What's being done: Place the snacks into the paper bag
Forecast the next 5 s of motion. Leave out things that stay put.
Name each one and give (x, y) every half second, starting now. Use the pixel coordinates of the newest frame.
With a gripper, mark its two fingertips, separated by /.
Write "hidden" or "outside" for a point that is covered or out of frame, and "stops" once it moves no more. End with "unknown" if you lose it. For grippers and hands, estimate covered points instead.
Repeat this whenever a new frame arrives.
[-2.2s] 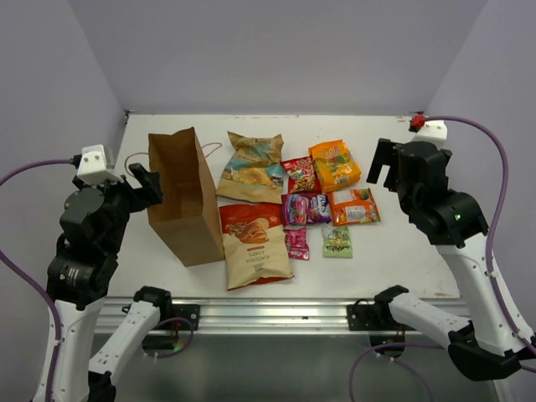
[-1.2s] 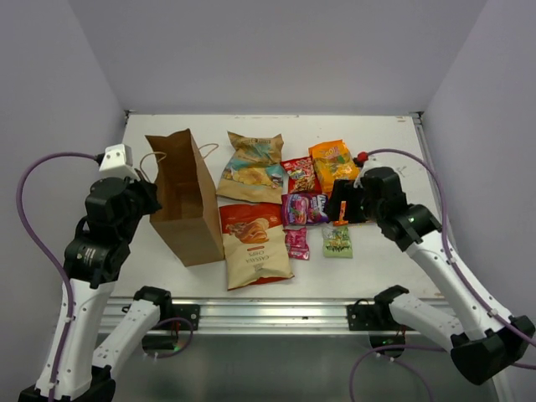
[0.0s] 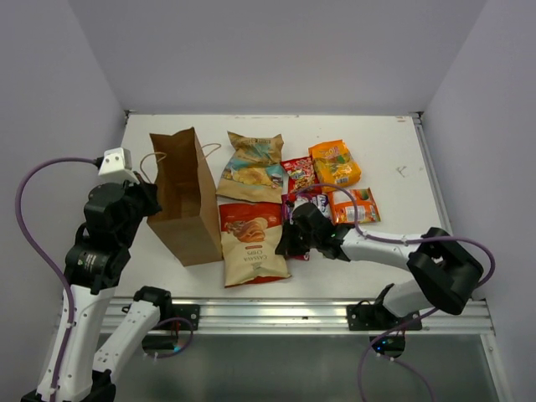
brown paper bag: (185, 199) (188, 199) (191, 197) (196, 195) (196, 197) (193, 207) (192, 210) (192, 209) (192, 207) stops
red and cream cassava chips bag: (254, 244) (282, 210) (272, 134) (221, 75) (162, 123) (166, 173) hidden hidden (193, 209) (191, 205) (191, 205)
robot's left gripper: (155, 185)/(155, 185) (157, 185)/(157, 185) (163, 184)/(163, 184) (169, 183)/(169, 183) (169, 184)/(169, 184) (168, 189)/(168, 189) (166, 186)/(166, 186) (165, 187)/(165, 187) (161, 185)/(161, 185) stops
robot's right gripper: (277, 252)/(277, 252) (293, 216)/(293, 216) (288, 140)/(288, 140) (234, 89)/(234, 89) (182, 141)/(182, 141) (167, 202)/(167, 202) (188, 225)/(191, 223) (200, 161)/(239, 139) (285, 135)/(316, 131) (272, 172)/(295, 169) (266, 174)/(283, 172)

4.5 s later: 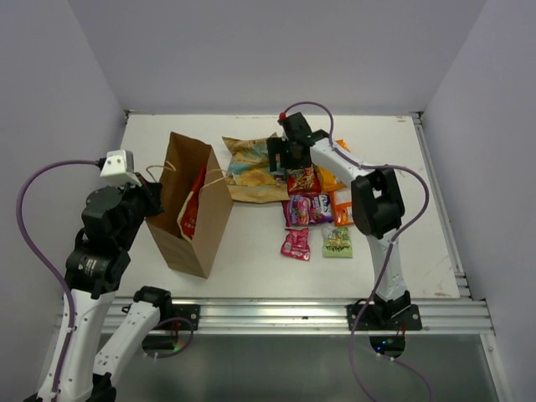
tan and teal chips bag: (255, 169) (255, 166) (256, 141) (235, 119) (193, 131) (181, 160) (190, 178) (200, 182) (203, 185) (190, 192) (176, 196)
robot's right gripper: (271, 171)/(294, 168) (267, 174)/(282, 173) (285, 171)/(286, 171) (257, 95)/(257, 95) (207, 144)/(207, 144) (203, 156)/(204, 155) (211, 186)/(211, 186) (231, 184)/(231, 184) (231, 190)/(231, 190) (202, 196)/(211, 186) (159, 207)/(171, 194)

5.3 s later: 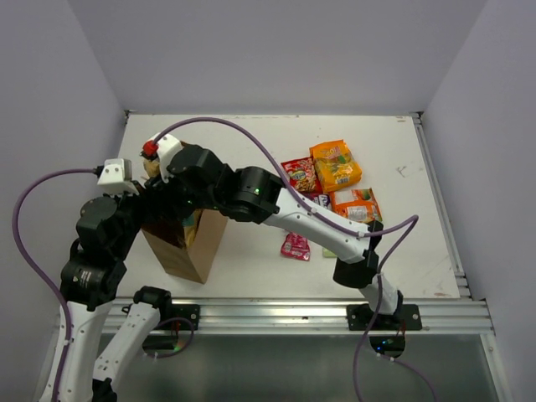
tan and teal chips bag: (174, 193) (180, 187) (171, 190) (165, 191) (172, 192) (174, 192) (174, 192) (173, 195) (164, 198) (160, 199) (166, 202)
large yellow-orange candy bag: (334, 165) (334, 165) (334, 165) (334, 165) (334, 165) (335, 161) (296, 145) (196, 143) (183, 155) (162, 147) (152, 167)
robot's left gripper: (158, 190)/(158, 190) (154, 190)/(154, 190) (142, 192)/(142, 192) (140, 194)/(140, 194) (142, 194)/(142, 194) (141, 194)/(141, 194) (138, 194)/(138, 194) (138, 195)/(138, 195) (139, 197)/(139, 197) (140, 196)/(140, 196) (143, 195)/(143, 195)
robot's right gripper: (156, 209)/(168, 196) (200, 178)/(219, 162) (296, 158)/(326, 149) (318, 175)/(342, 170) (315, 175)/(332, 170) (335, 171)/(335, 171) (301, 131)/(301, 131) (218, 131)/(218, 131) (190, 165)/(190, 165) (171, 152)/(171, 152) (148, 155)/(148, 155)

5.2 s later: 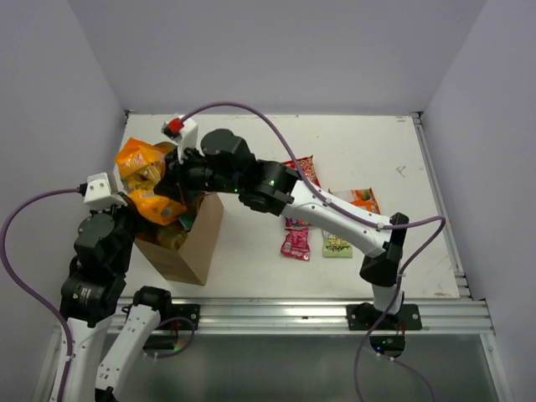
tan and teal chips bag: (169, 203) hidden hidden hidden (182, 195) (182, 195) (183, 195) (184, 194) (184, 194) hidden hidden
large yellow-orange candy bag: (151, 181) (169, 197) (177, 197) (181, 198) (177, 207) stops
purple candy packet: (307, 209) hidden hidden (307, 209) (307, 209) (307, 209) (313, 208) (286, 178) (210, 131) (181, 203) (185, 210)
robot's right gripper: (155, 190)/(155, 190) (170, 220)/(176, 213) (184, 213)/(212, 181) (288, 212)/(320, 199) (286, 238)/(312, 228) (276, 222)/(298, 211) (309, 207)/(309, 207) (279, 149)/(279, 149) (202, 147)/(202, 147) (179, 208)/(179, 208) (185, 229)/(198, 217)

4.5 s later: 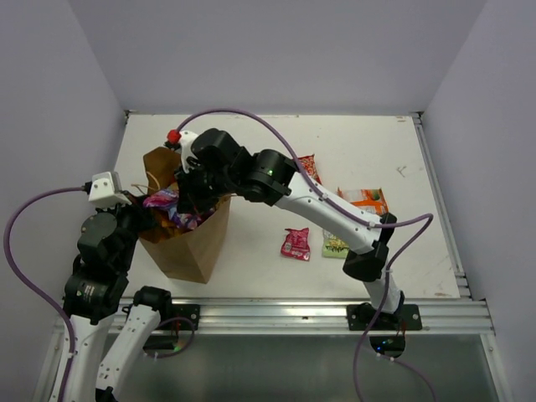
purple candy packet: (178, 209) (186, 210) (190, 211) (191, 210) (191, 210) (190, 210) stops
red snack packet: (302, 176) hidden hidden (302, 176) (303, 176) (306, 173) (289, 141) (225, 140) (186, 196) (193, 192) (193, 192)
robot's right gripper: (180, 209)/(180, 209) (184, 229)/(199, 214) (254, 139)/(292, 118) (298, 170)/(327, 163) (298, 168)/(322, 165) (305, 178)/(314, 177) (296, 139)/(297, 139) (223, 145)/(224, 145) (184, 211)/(200, 195) (267, 155)/(304, 137) (323, 202)/(353, 195)

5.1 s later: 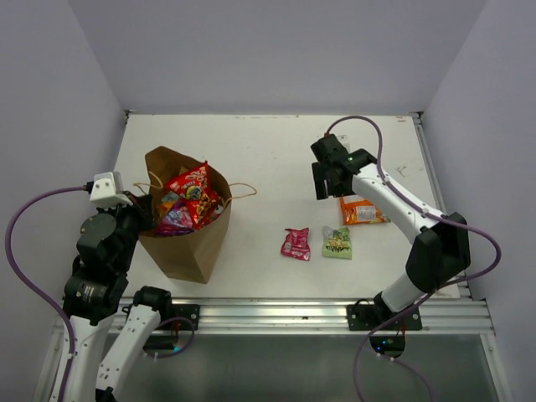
orange and white candy packet: (363, 207) (363, 207) (363, 207) (283, 160) (201, 172) (180, 206) (184, 211) (188, 208) stops
small pink packet: (296, 244) (296, 244) (296, 244) (296, 244) (296, 244) (296, 244) (296, 244) (296, 244) (296, 244) (296, 244) (291, 217)
robot's right gripper: (328, 196)/(358, 192) (336, 209)/(361, 206) (352, 207)/(352, 207) (285, 123)/(285, 123) (192, 187)/(192, 187) (180, 211)/(180, 211) (168, 227)/(183, 212) (277, 177)/(307, 162) (289, 232)/(315, 226) (286, 240)/(307, 236) (301, 236)/(302, 236)

